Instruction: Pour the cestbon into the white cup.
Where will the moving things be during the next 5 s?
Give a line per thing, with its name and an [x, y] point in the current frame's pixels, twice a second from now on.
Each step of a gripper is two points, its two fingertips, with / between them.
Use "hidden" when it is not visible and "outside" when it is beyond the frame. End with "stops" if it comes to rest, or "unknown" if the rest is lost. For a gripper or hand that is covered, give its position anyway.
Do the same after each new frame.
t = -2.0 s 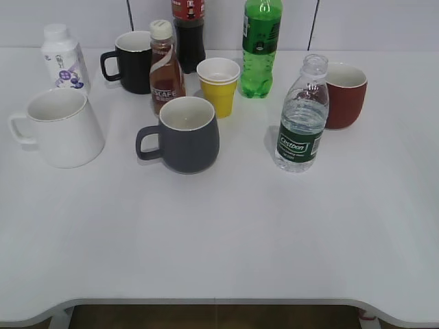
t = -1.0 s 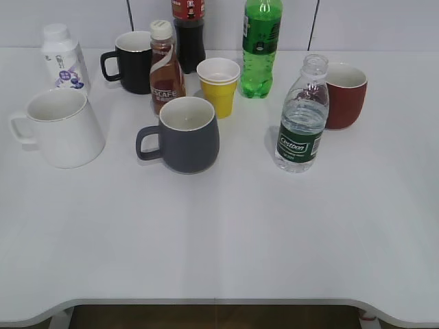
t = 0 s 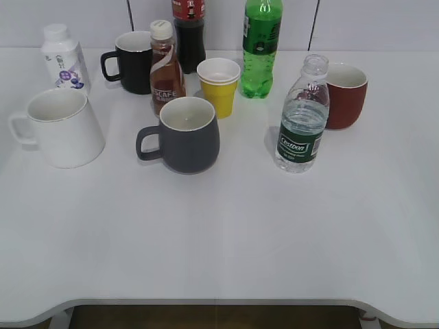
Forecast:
white mug: [62, 127] [62, 127] [62, 127] [62, 129] [64, 131] [59, 112] [55, 86] [65, 95] [109, 131] [143, 135] [159, 129]
clear Cestbon water bottle: [303, 117] [303, 117] [303, 117] [303, 117] [303, 117] [303, 117] [303, 117] [303, 117] [285, 95] [255, 57] [243, 45]
robot's left gripper: outside outside outside/[6, 126] [5, 137]/[26, 138] [21, 116]/[30, 116] [20, 95]/[22, 96] [14, 44]/[16, 45] [27, 49]/[30, 50] [82, 85]/[85, 86] [117, 91]/[119, 92] [132, 86]/[134, 88]
robot's right gripper: outside outside outside outside outside outside outside [311, 141]/[350, 132] [258, 139]/[279, 126] [243, 61]/[259, 25] [243, 66]/[243, 26]

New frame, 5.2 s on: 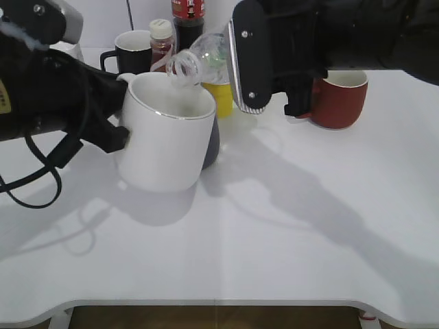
white mug: [165, 132] [164, 135] [164, 137] [164, 138] [164, 136] [150, 110] [79, 43] [81, 83] [86, 119] [90, 128] [89, 130]
clear Cestbon water bottle: [244, 48] [245, 44] [244, 43] [243, 42] [241, 41] [244, 39] [283, 58] [335, 67] [339, 70] [331, 79] [316, 101]
robot's left gripper: [133, 89]/[135, 91] [131, 94]/[133, 95] [131, 94]/[133, 96] [130, 95]/[132, 97] [130, 95]/[132, 97] [121, 71]/[124, 73] [37, 11]/[39, 12] [37, 62]/[39, 62] [57, 105]/[59, 106] [55, 121]/[65, 123] [45, 136]/[60, 139]
robot's right gripper: [246, 65]/[241, 25] [247, 61]/[237, 22] [247, 59]/[235, 21] [244, 55]/[231, 17] [242, 54]/[231, 15] [230, 66]/[248, 34] [265, 82]/[292, 72] [314, 90]/[339, 83] [314, 90]/[338, 83] [302, 115]/[324, 107] [281, 138]/[306, 124]

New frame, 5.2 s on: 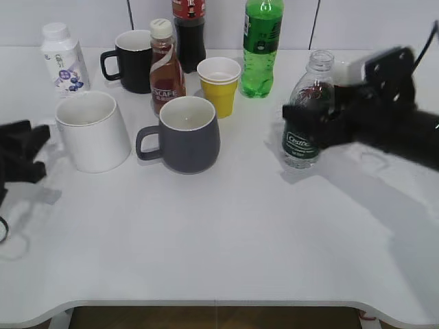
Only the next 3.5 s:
robot's left gripper: [28, 125]/[44, 129] outside outside stops
robot's right gripper: [288, 112]/[320, 95] [397, 20]/outside outside outside stops

